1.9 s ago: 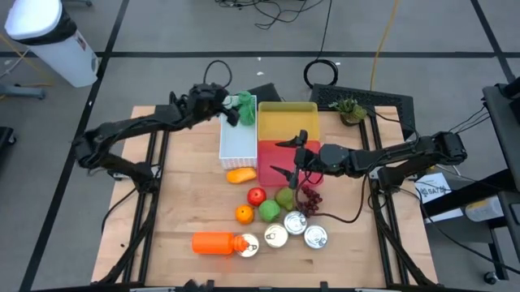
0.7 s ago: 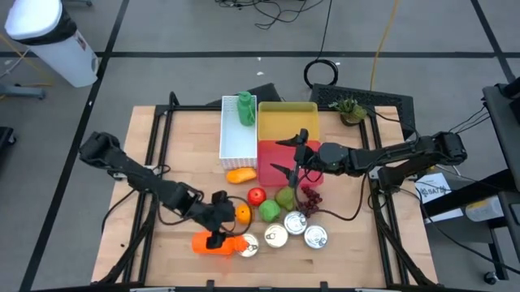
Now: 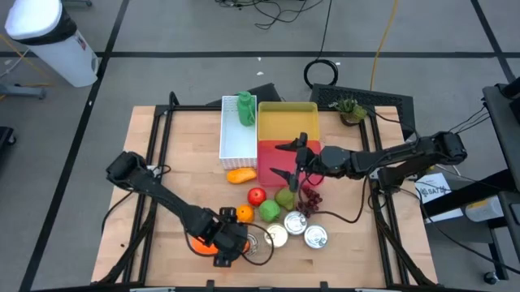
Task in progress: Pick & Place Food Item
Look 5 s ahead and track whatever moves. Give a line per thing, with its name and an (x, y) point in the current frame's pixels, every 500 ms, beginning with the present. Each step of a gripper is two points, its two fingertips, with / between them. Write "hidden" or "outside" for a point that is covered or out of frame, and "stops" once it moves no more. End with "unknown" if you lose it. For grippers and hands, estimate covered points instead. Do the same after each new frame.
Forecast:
orange bottle: (219, 243) (219, 243) (219, 243) (217, 241) (215, 228) (213, 207) (213, 175) (221, 142) (229, 126) (236, 129) (240, 131)
robot's left gripper: (236, 230)/(234, 250) (238, 229)/(237, 250) (239, 228)/(237, 249) (239, 228)/(238, 248) (239, 231)/(239, 244) (240, 217)/(241, 230) (221, 164)/(225, 178) (212, 113)/(217, 123) (231, 114)/(235, 122) (237, 118)/(241, 127) (238, 120)/(243, 129)
robot's right gripper: (269, 168)/(274, 149) (271, 184)/(274, 163) (275, 190)/(280, 170) (276, 192)/(280, 172) (276, 192)/(280, 171) (276, 192)/(280, 171) (276, 192)/(280, 171) (275, 188)/(279, 168) (271, 183)/(277, 163) stops

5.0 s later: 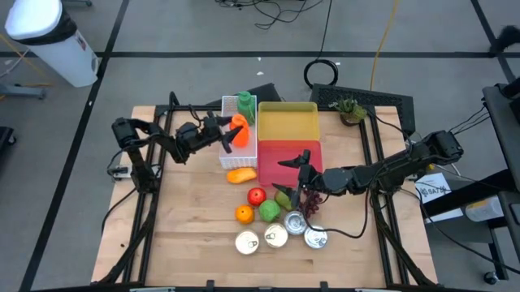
green apple: (269, 211) (269, 211) (269, 211) (269, 211) (269, 211) (270, 211) (272, 209) (269, 209) (260, 219) (261, 223) (260, 226)
robot's left gripper: (238, 120)/(243, 129) (235, 115)/(243, 128) (231, 111)/(239, 125) (229, 140)/(231, 154) (230, 157)/(231, 171) (230, 158)/(231, 173) (230, 158)/(231, 172) (231, 169)/(228, 185) (244, 201)/(236, 219) (258, 213)/(250, 231) (261, 214)/(251, 233)
robot's right gripper: (271, 184)/(277, 164) (272, 184)/(277, 164) (272, 185)/(278, 166) (272, 199)/(273, 179) (264, 222)/(264, 202) (266, 217)/(271, 199) (270, 216)/(274, 202) (267, 214)/(269, 201) (259, 230)/(257, 214) stops

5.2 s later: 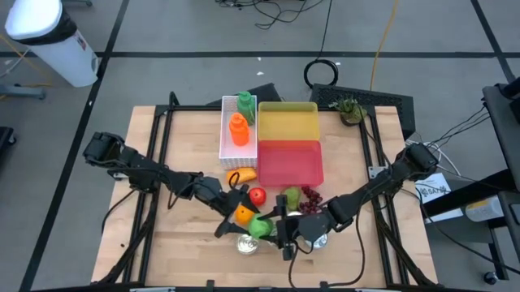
green apple: (260, 226) (260, 225) (265, 215) (265, 192) (268, 190) (270, 190) (270, 189) (275, 184) (281, 179) (285, 163) (285, 116)
robot's left gripper: (262, 213)/(253, 232) (262, 214)/(254, 229) (264, 206)/(257, 222) (266, 183)/(259, 199) (269, 183)/(263, 197) (269, 182)/(263, 196) (270, 183)/(264, 196) (270, 184)/(263, 197) (271, 176)/(263, 193) (270, 176)/(261, 191) (265, 157)/(258, 177)
robot's right gripper: (256, 231)/(255, 215) (256, 230)/(255, 212) (283, 215)/(287, 197) (291, 204)/(296, 187) (283, 199)/(286, 186) (281, 199)/(282, 189) (280, 196)/(281, 188) (280, 193)/(280, 191) (286, 189)/(286, 189) (296, 167)/(296, 167) (286, 116)/(286, 116)

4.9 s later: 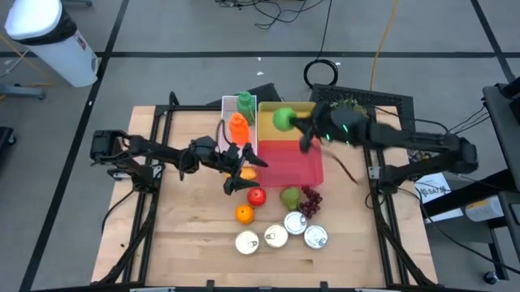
green apple: (284, 119) (289, 105) (303, 109) (308, 116) stops
robot's left gripper: (268, 166)/(260, 185) (247, 124)/(252, 144) (244, 118)/(250, 137) (244, 124)/(250, 143) (244, 124)/(250, 142) (244, 124)/(250, 142) (244, 124)/(250, 143) (244, 127)/(250, 144) (245, 130)/(251, 149) stops
robot's right gripper: (290, 120)/(290, 120) (291, 104)/(291, 104) (303, 107)/(303, 107) (307, 115)/(307, 115) (306, 115)/(306, 114) (304, 114)/(307, 112) (289, 127)/(293, 121) (283, 191)/(284, 181) (284, 199)/(285, 186) (290, 205)/(288, 189) (294, 203)/(292, 192)

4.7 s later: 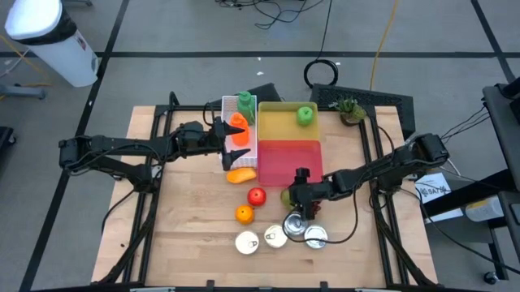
green pear: (291, 197) (286, 190) (281, 182) (284, 149) (290, 139) (289, 140) (288, 140) (288, 140) (283, 131) (275, 115) (278, 124)
robot's left gripper: (245, 131)/(250, 150) (245, 131)/(250, 150) (245, 131)/(250, 150) (248, 134)/(252, 154) (263, 145)/(265, 166) (278, 147)/(282, 167) (279, 150)/(281, 162) (279, 154)/(280, 158) (272, 146)/(272, 146) (264, 124)/(264, 124) (263, 137)/(263, 137)
robot's right gripper: (291, 204)/(290, 190) (295, 201)/(294, 191) (284, 191)/(283, 181) (287, 149)/(294, 141) (293, 144)/(300, 135) (292, 147)/(299, 137) (292, 147)/(298, 138) (291, 148)/(298, 138) (290, 146)/(299, 136) (293, 142)/(304, 130) (295, 140)/(306, 129)

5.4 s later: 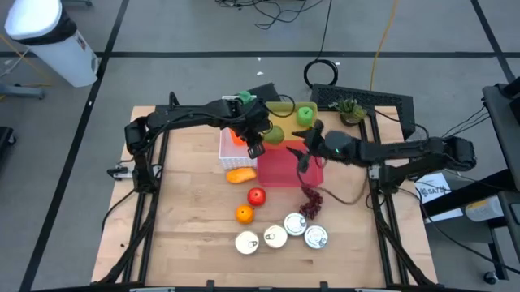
green pear: (273, 135) (276, 135) (279, 135) (282, 135) (302, 129) (309, 128) (307, 130) stops
robot's left gripper: (260, 142)/(260, 142) (262, 147)/(262, 147) (262, 149)/(262, 149) (262, 137)/(262, 139) (254, 137)/(254, 139) (251, 132)/(252, 134) (251, 134)/(251, 136) stops
robot's right gripper: (285, 147)/(290, 134) (271, 149)/(273, 133) (268, 150)/(269, 140) (275, 138)/(277, 131) (300, 126)/(304, 119) (303, 127)/(308, 121) (301, 129)/(306, 124) (299, 131)/(309, 120) (294, 147)/(300, 132) (301, 217)/(300, 199) (306, 225)/(304, 216)

